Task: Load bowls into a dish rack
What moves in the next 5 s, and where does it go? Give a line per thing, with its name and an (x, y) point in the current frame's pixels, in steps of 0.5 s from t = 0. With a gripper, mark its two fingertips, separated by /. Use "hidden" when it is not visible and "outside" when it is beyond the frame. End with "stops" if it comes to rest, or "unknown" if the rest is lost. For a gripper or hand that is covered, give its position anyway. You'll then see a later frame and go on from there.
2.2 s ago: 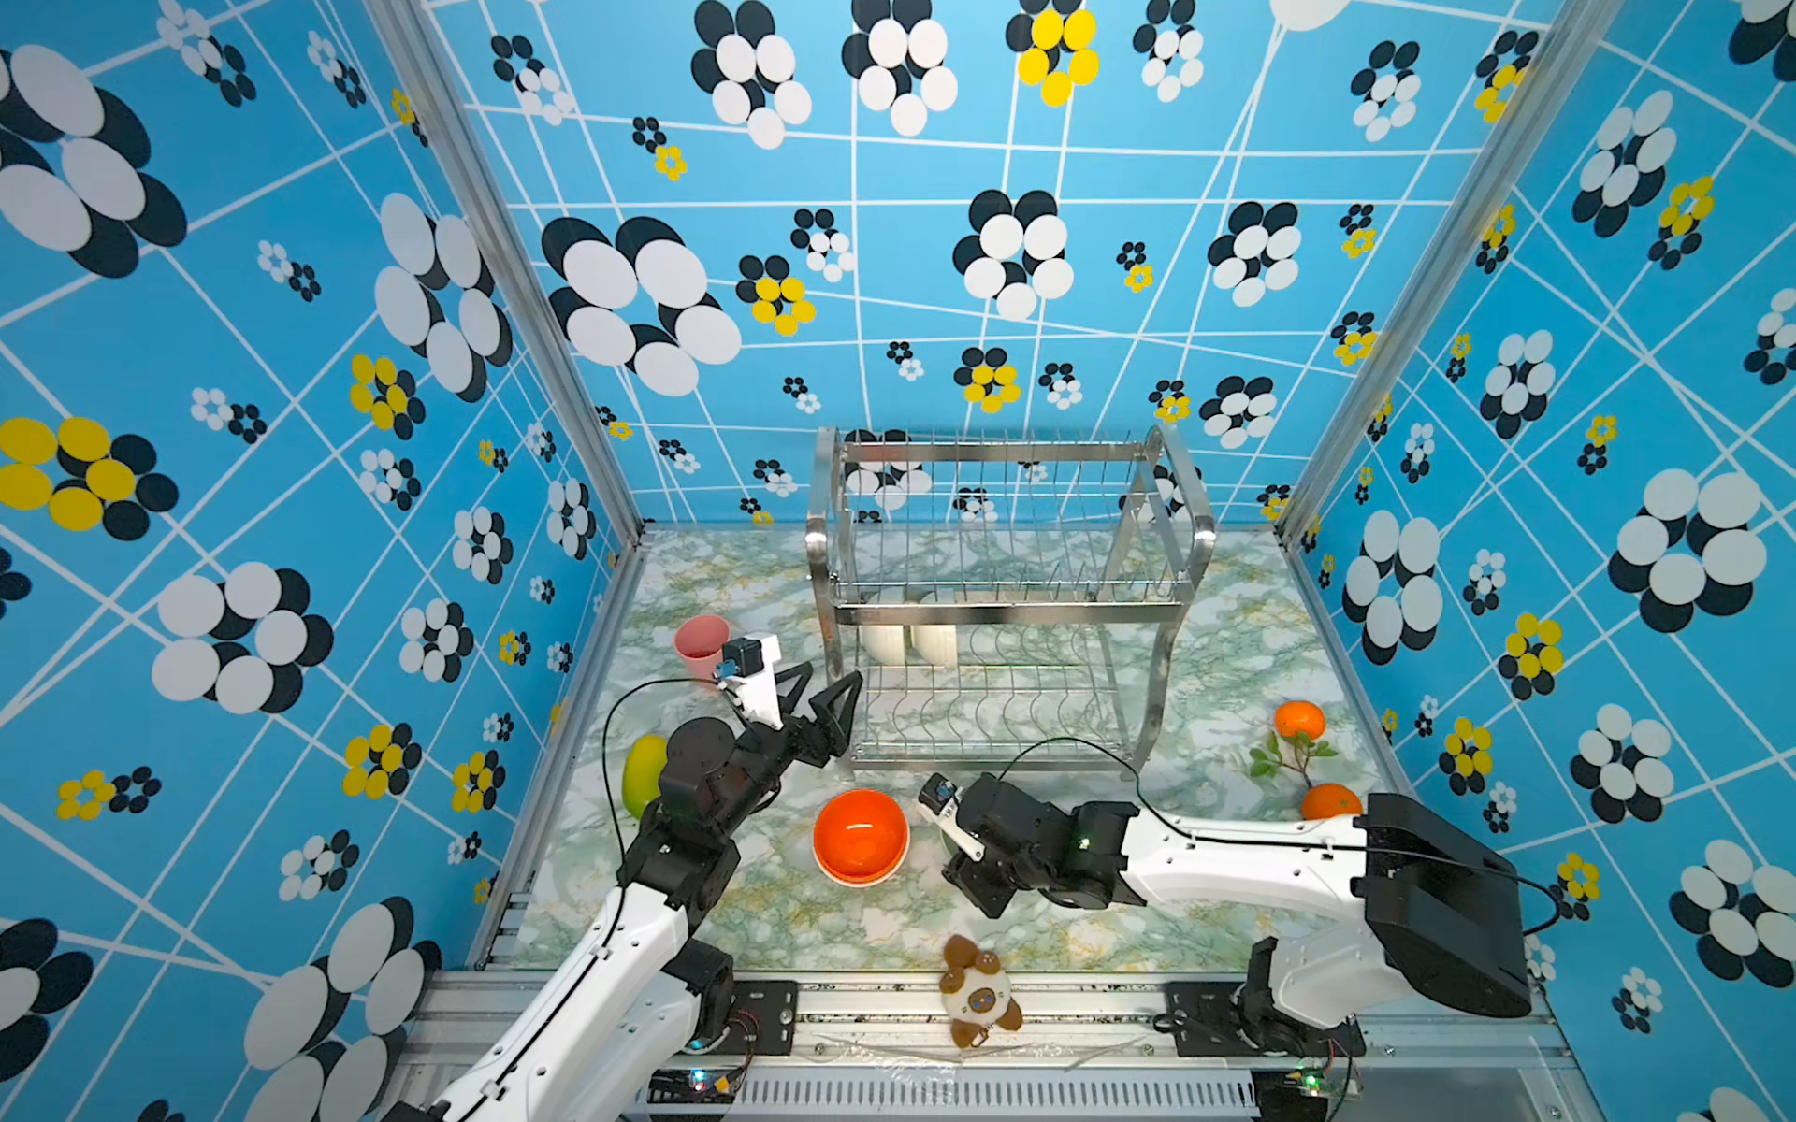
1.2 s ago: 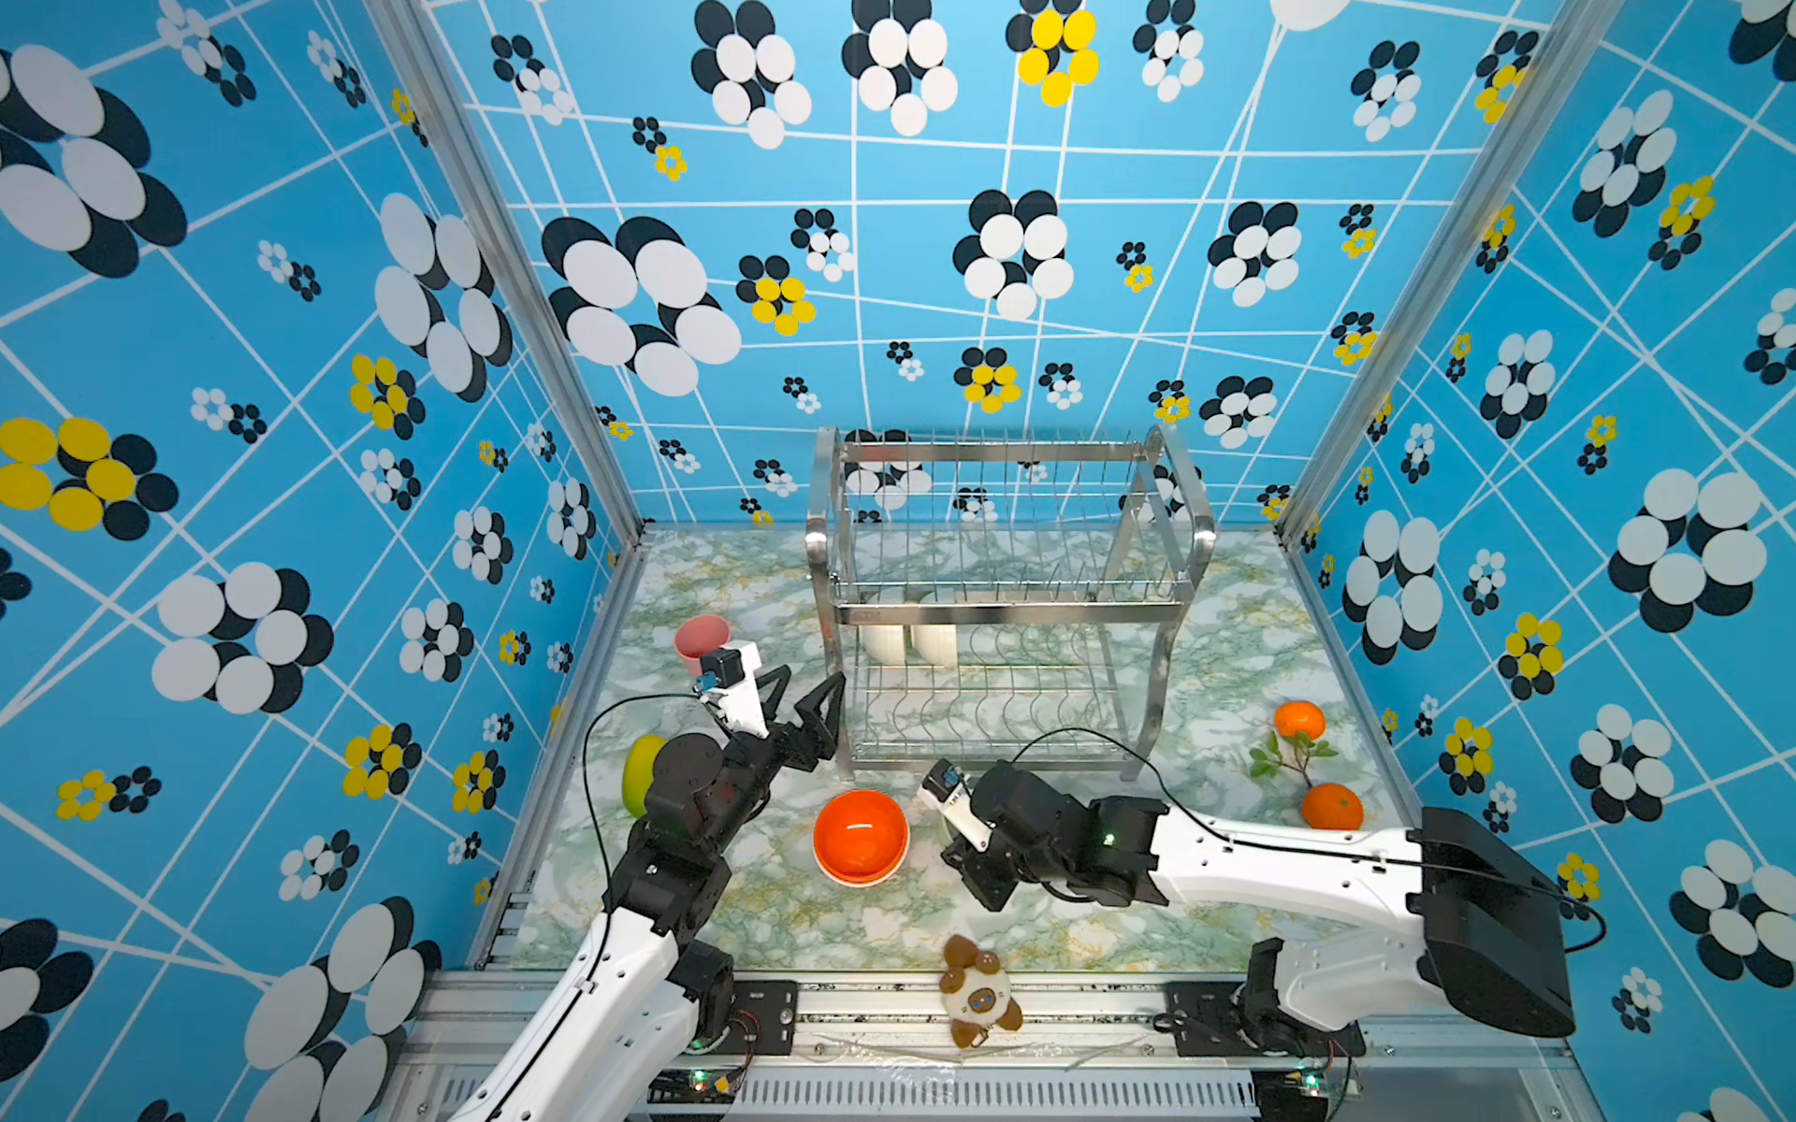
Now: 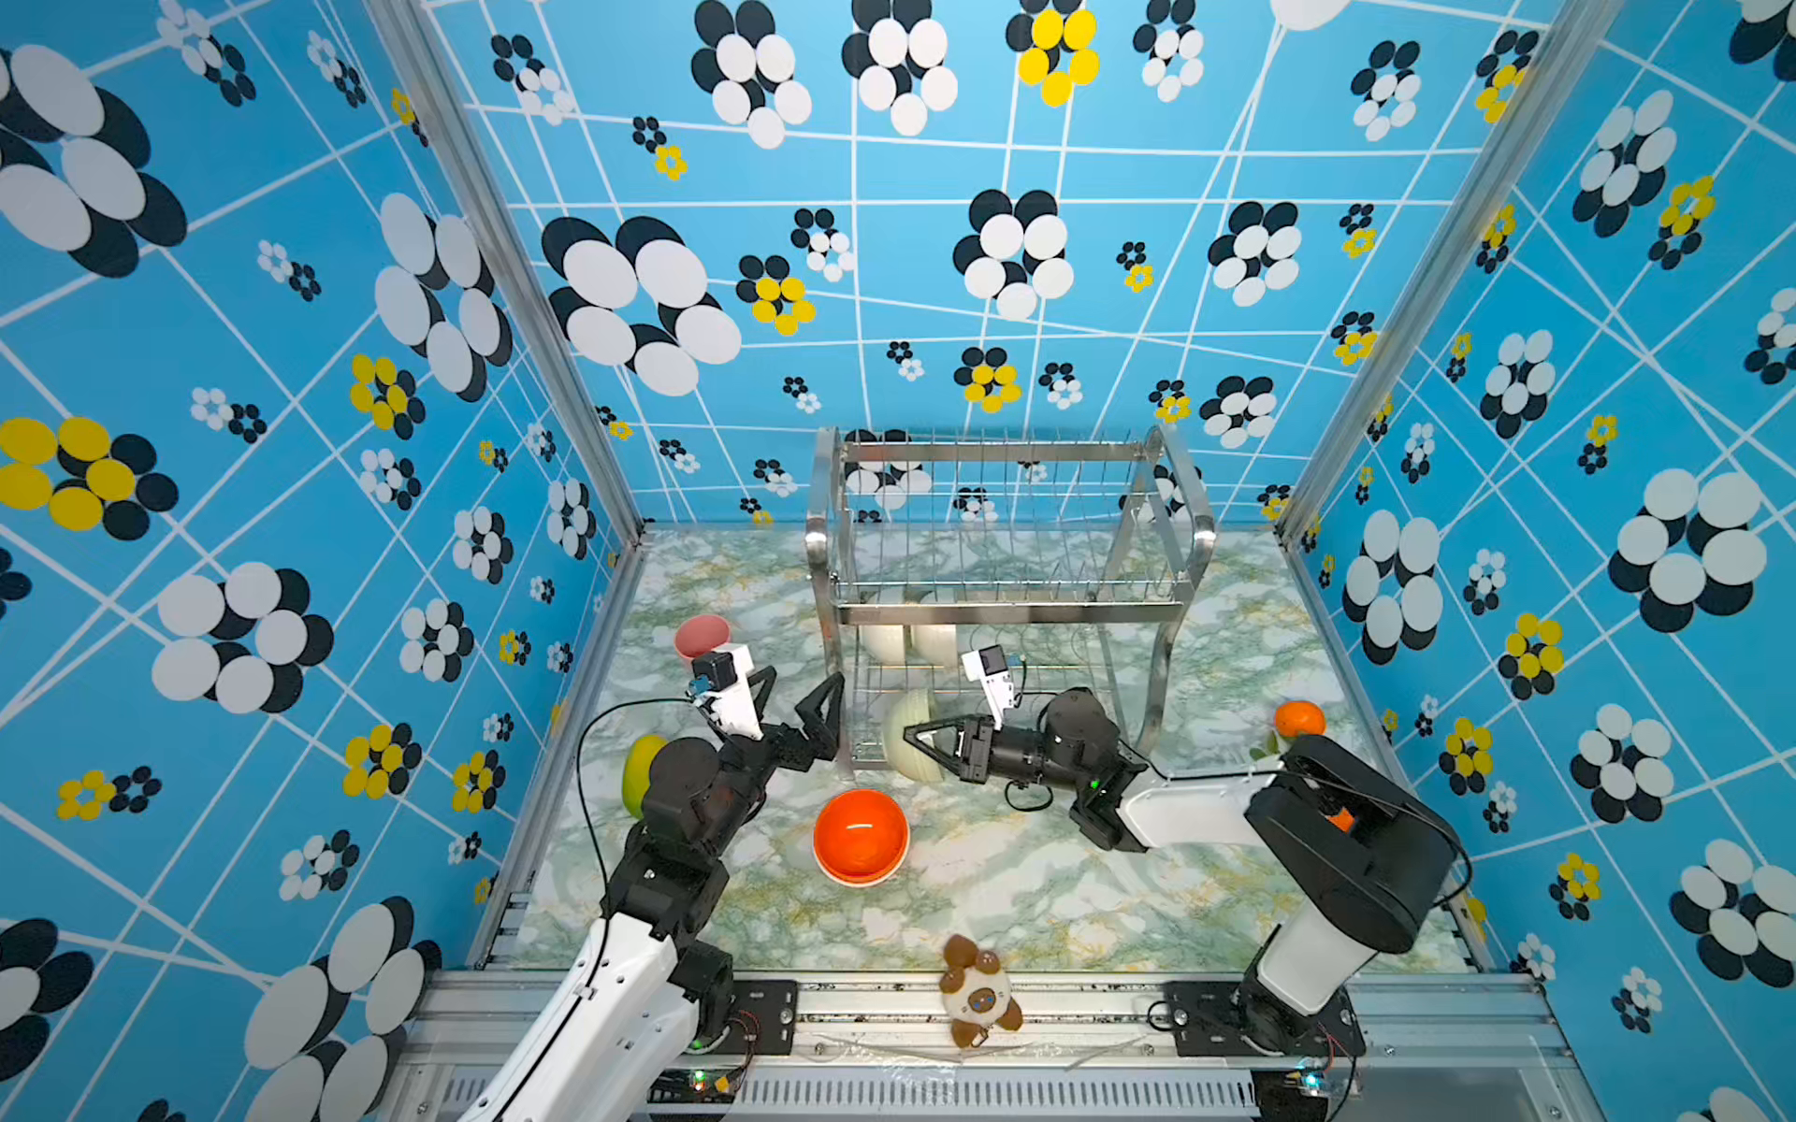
pale green bowl: (912, 735) (896, 721) (886, 709) (878, 706) (873, 704) stops
robot's left gripper: (777, 666)/(840, 676) (776, 666)/(839, 676) (775, 667)/(838, 677) (775, 668)/(838, 678) (785, 672)/(838, 679) (807, 682)/(844, 686) (834, 682)/(850, 684) stops
robot's right gripper: (905, 733)/(906, 733) (893, 714)/(894, 714) (880, 705)/(881, 704) (873, 700)/(874, 700) stops

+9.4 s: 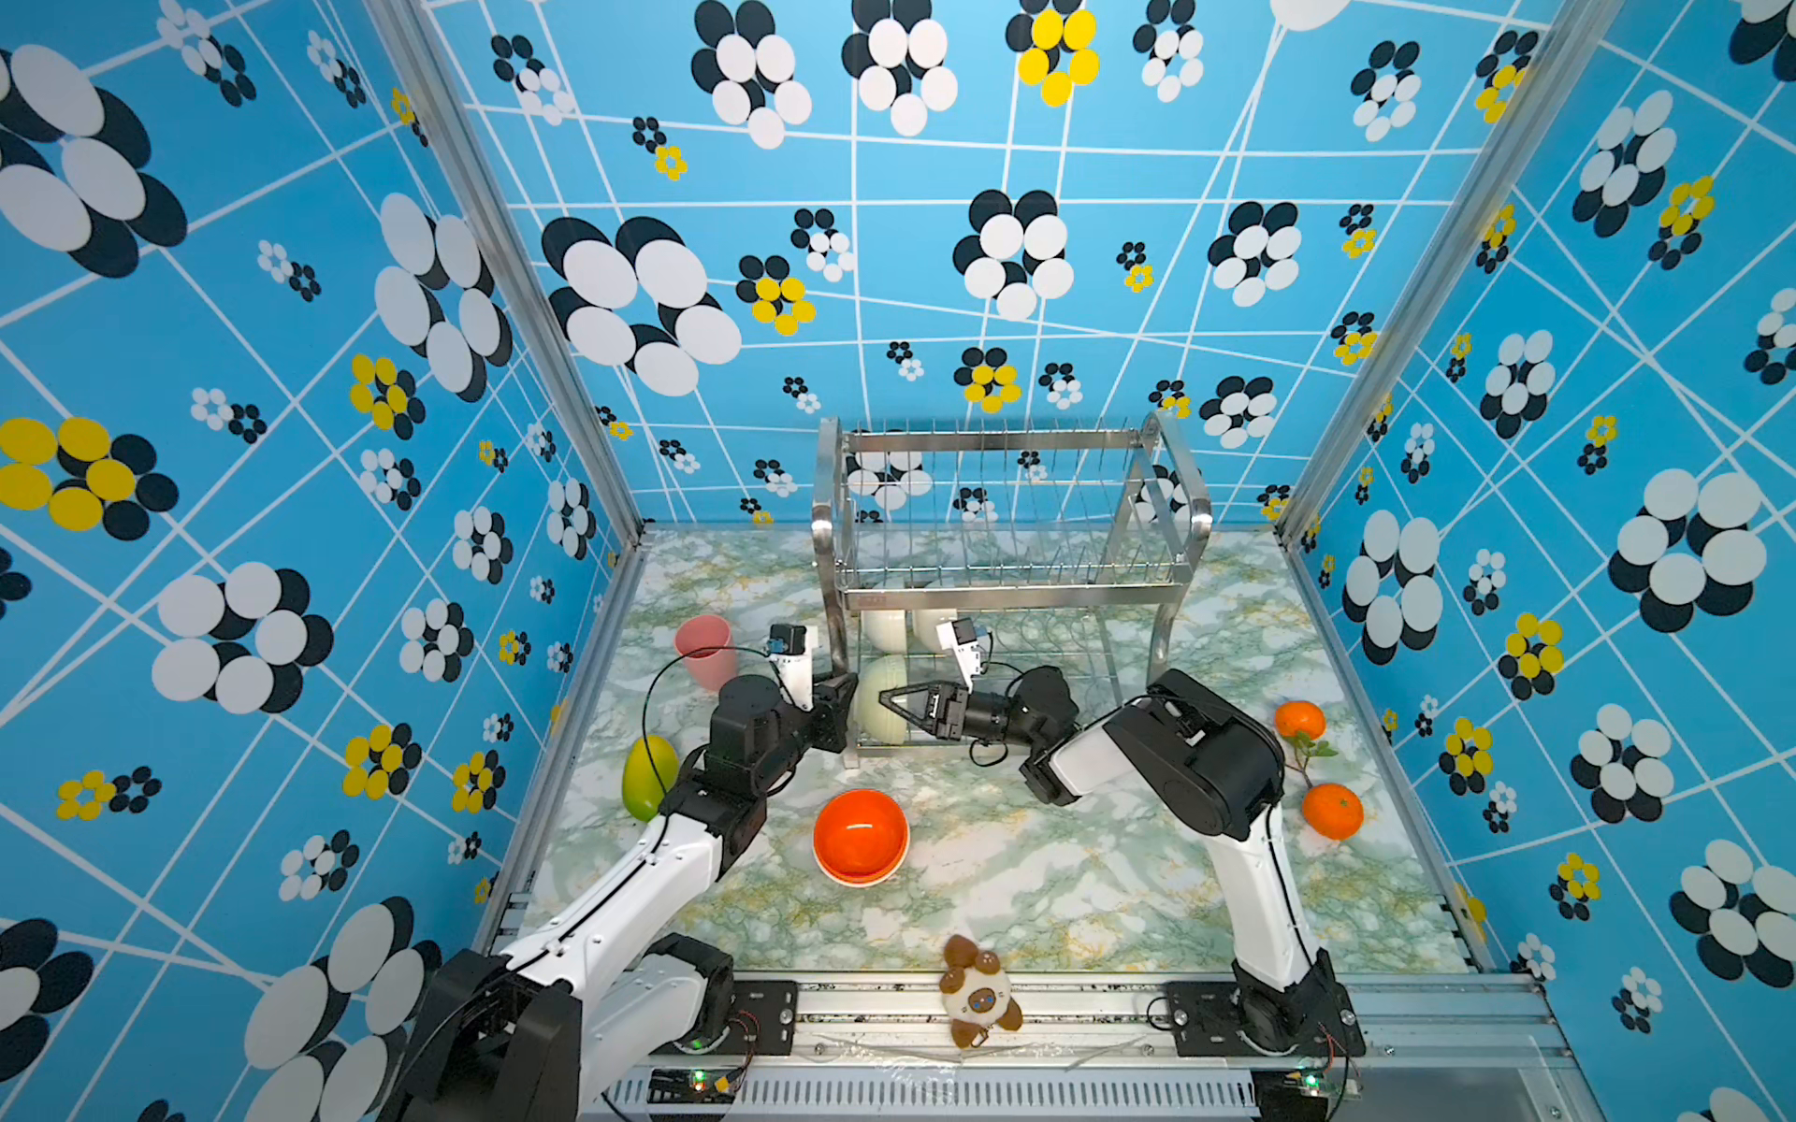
robot's right gripper: (882, 697)/(882, 697) (889, 695)/(889, 695) (906, 686)/(906, 686) (910, 684)/(911, 684) (898, 685)/(899, 686) (888, 689)/(889, 689) (880, 697)/(882, 698) (882, 703)/(884, 704) (891, 708)/(895, 711) (899, 701)/(904, 702) (929, 712)/(938, 708)

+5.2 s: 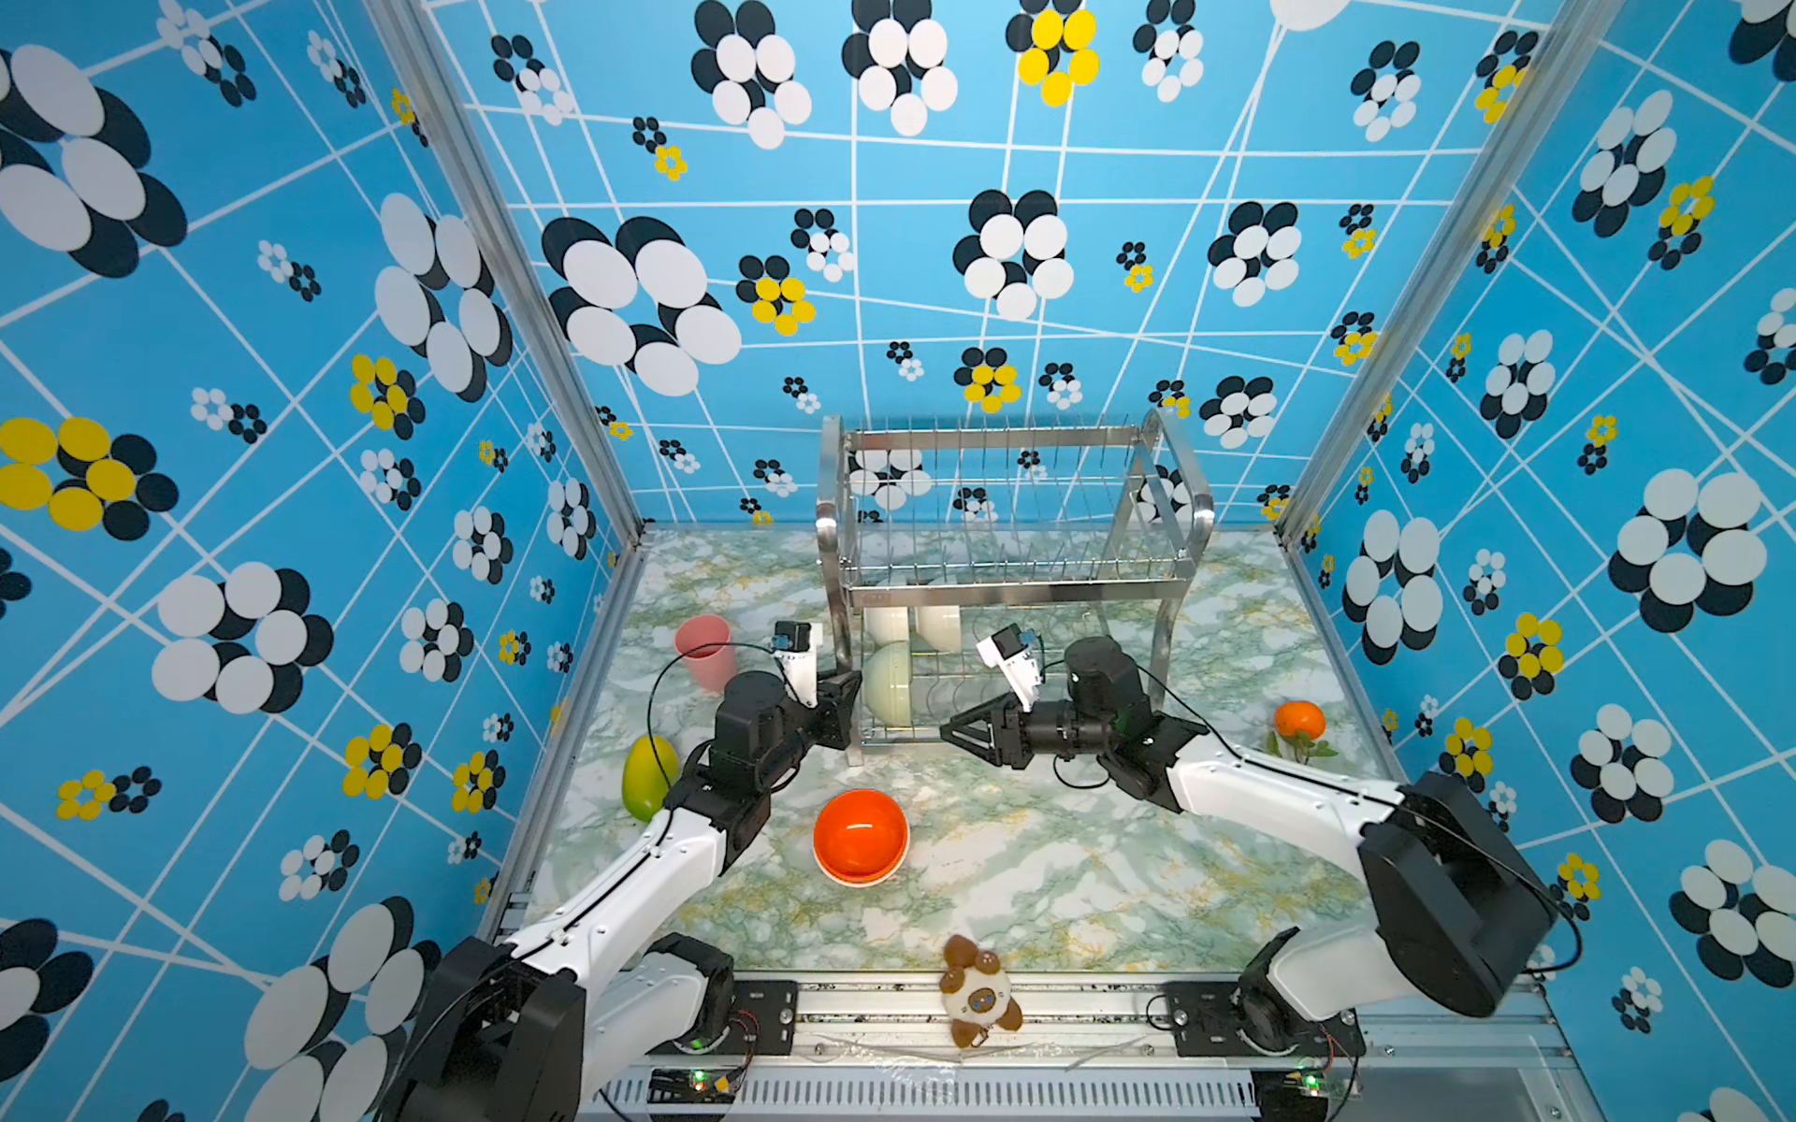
robot's left gripper: (845, 667)/(858, 670) (845, 668)/(858, 670) (827, 655)/(863, 661) (805, 669)/(844, 675) stops
robot's right gripper: (941, 733)/(950, 725) (908, 845)/(916, 823) (854, 887)/(859, 860) (845, 895)/(850, 872) (842, 886)/(845, 874) stops

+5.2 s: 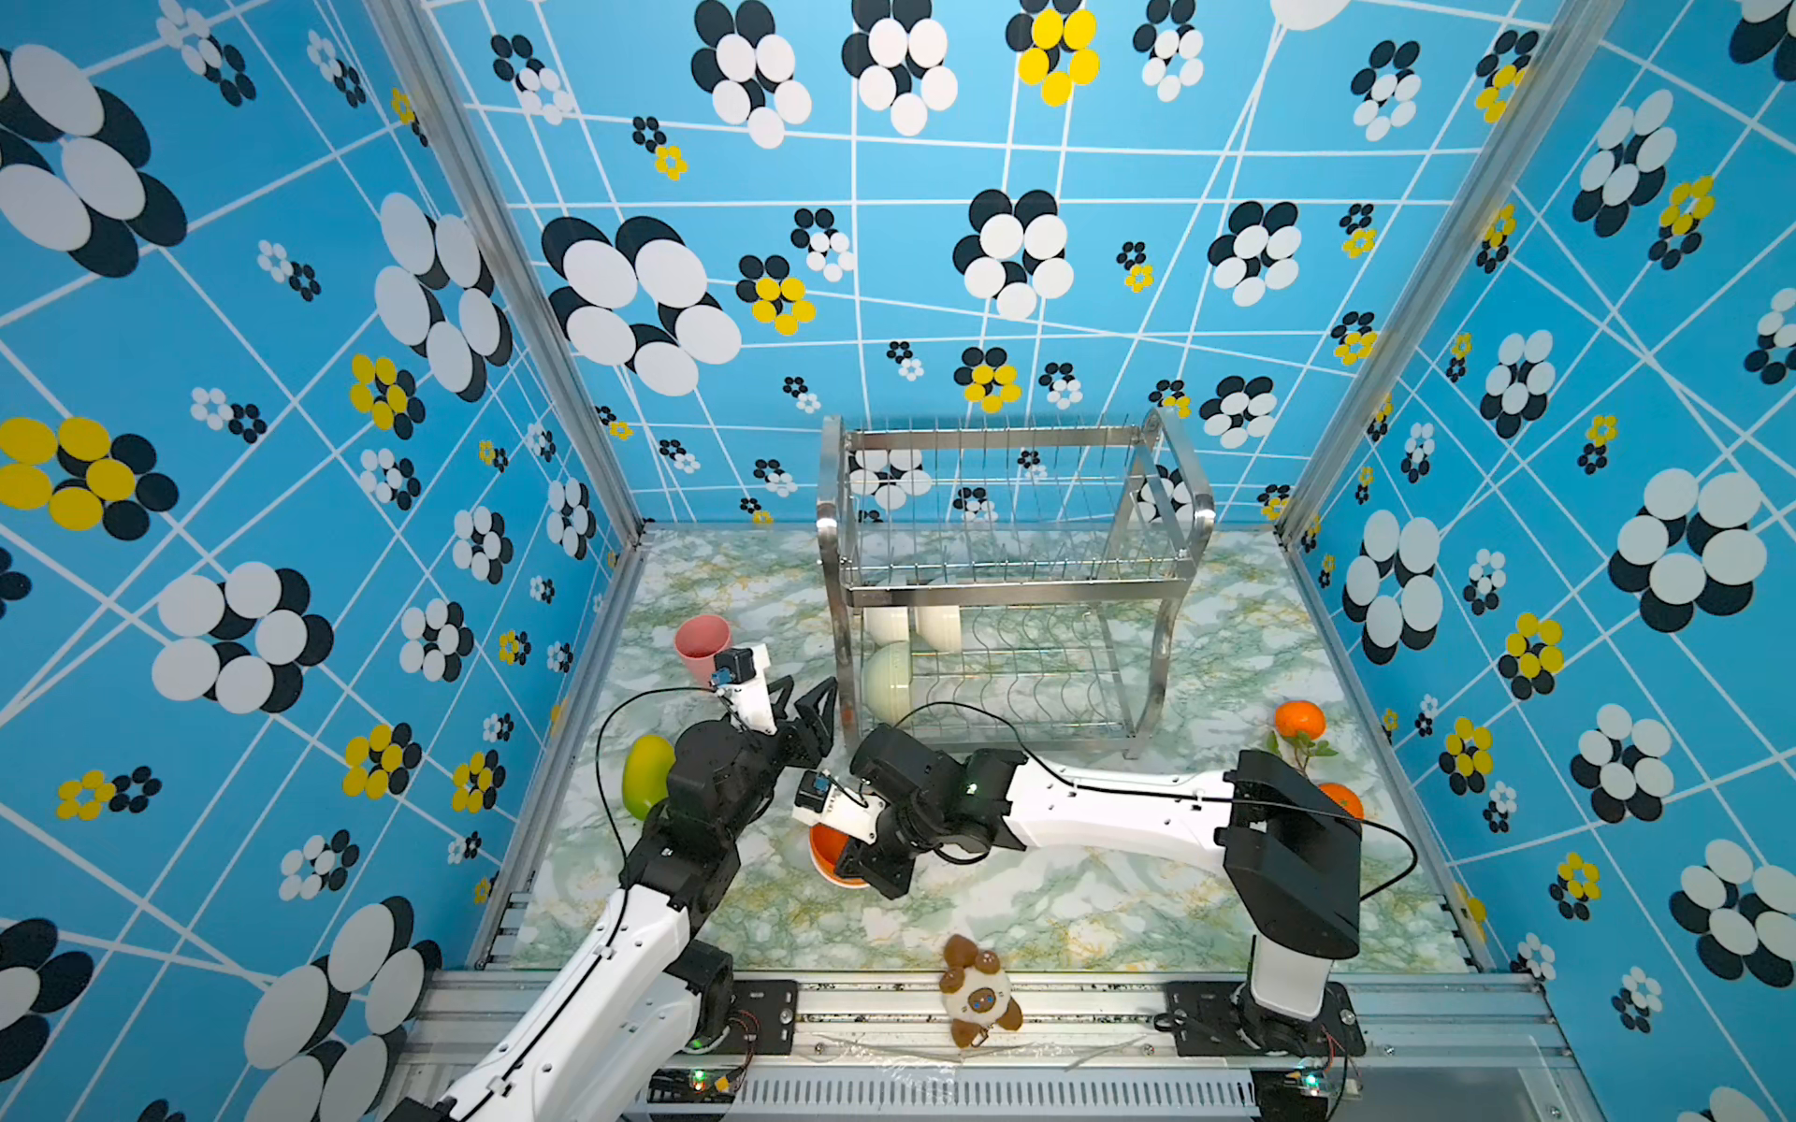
orange bowl: (853, 839) (856, 839) (857, 838) (858, 837) (862, 830) (879, 799) (897, 767) (922, 730) (934, 701) stops
robot's right gripper: (838, 873)/(839, 871) (839, 877)/(842, 868) (838, 884)/(845, 863) (839, 875)/(840, 872) (844, 864)/(845, 862) (855, 818)/(855, 816) (901, 784)/(901, 783) (933, 717)/(933, 716) (939, 697)/(940, 697) (945, 681)/(945, 681) (937, 681)/(937, 681)

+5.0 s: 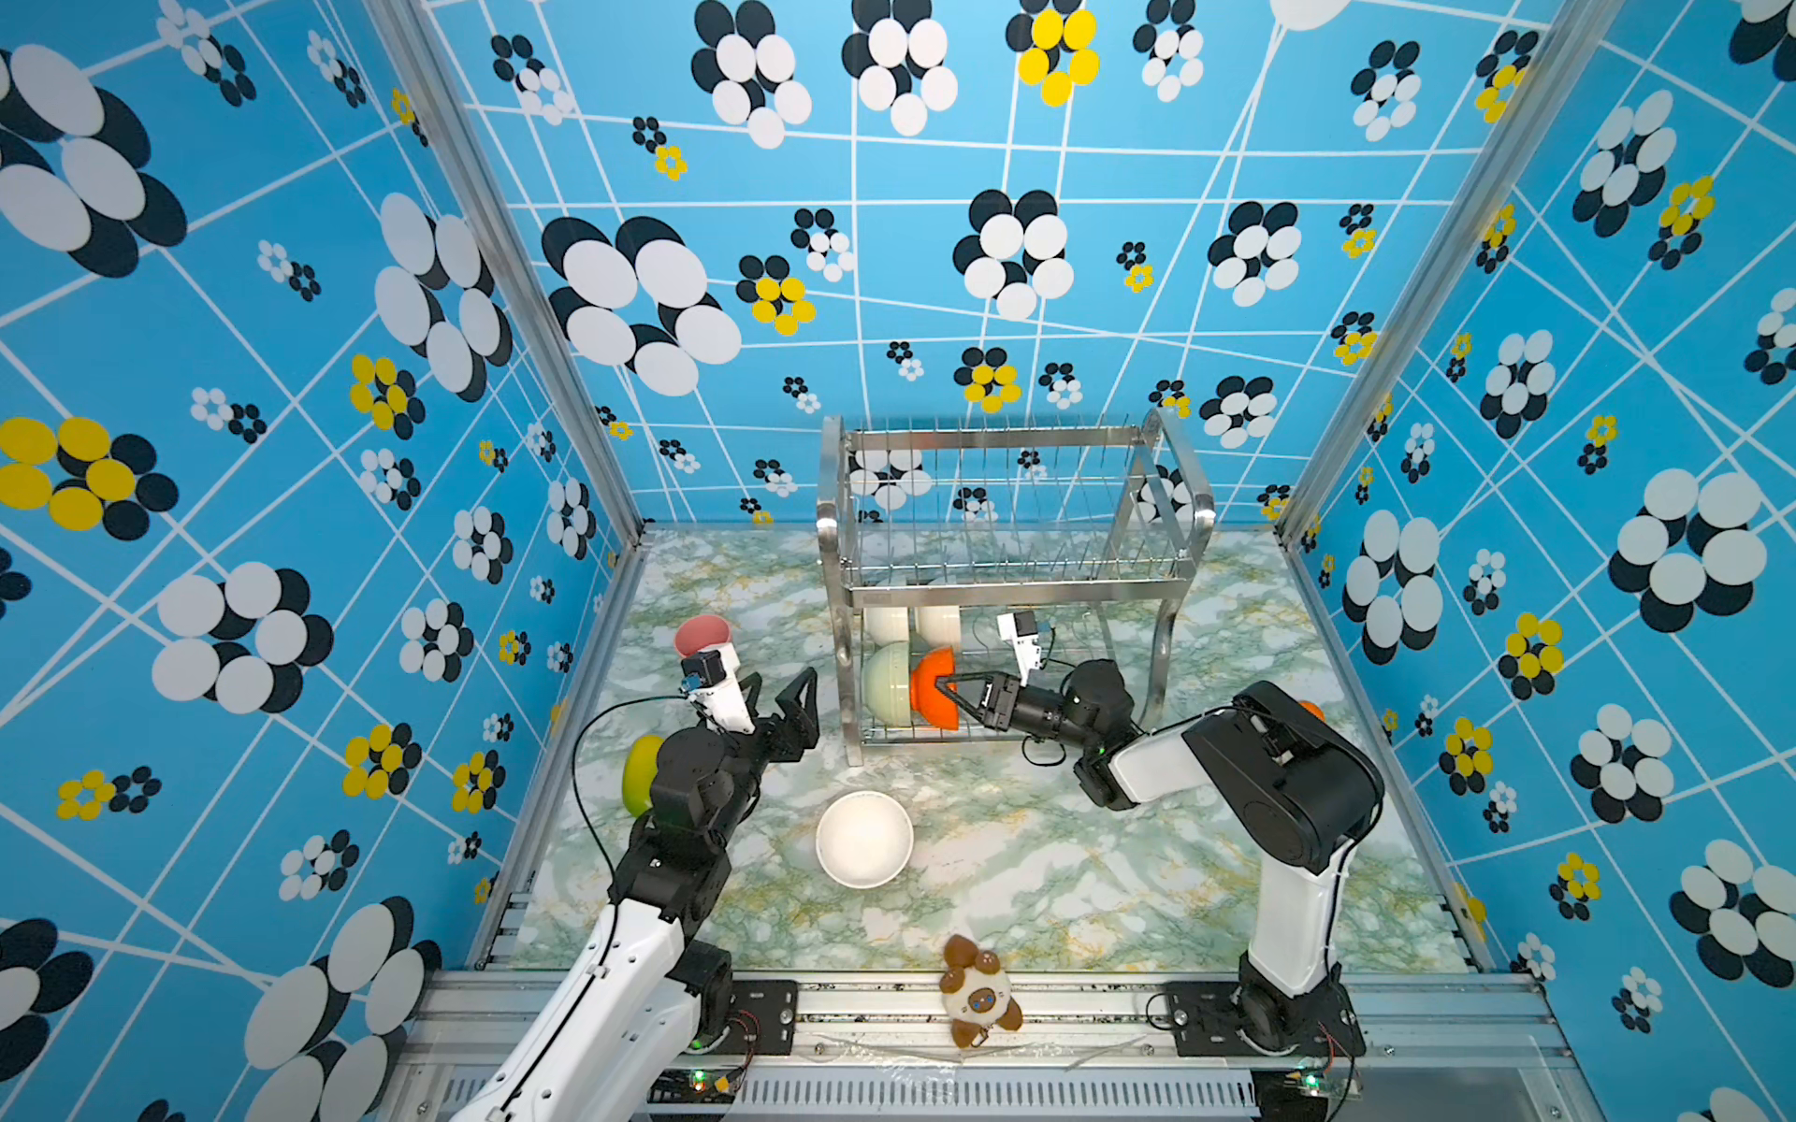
robot's right gripper: (937, 681)/(937, 681) (933, 680)/(933, 680) (944, 679)/(944, 679) (947, 676)/(949, 677) (949, 676)/(953, 678) (960, 674)/(967, 676) (982, 686)/(994, 682) (941, 795)/(956, 770) (871, 890)/(878, 854) (852, 914)/(858, 880) (849, 904)/(852, 886)

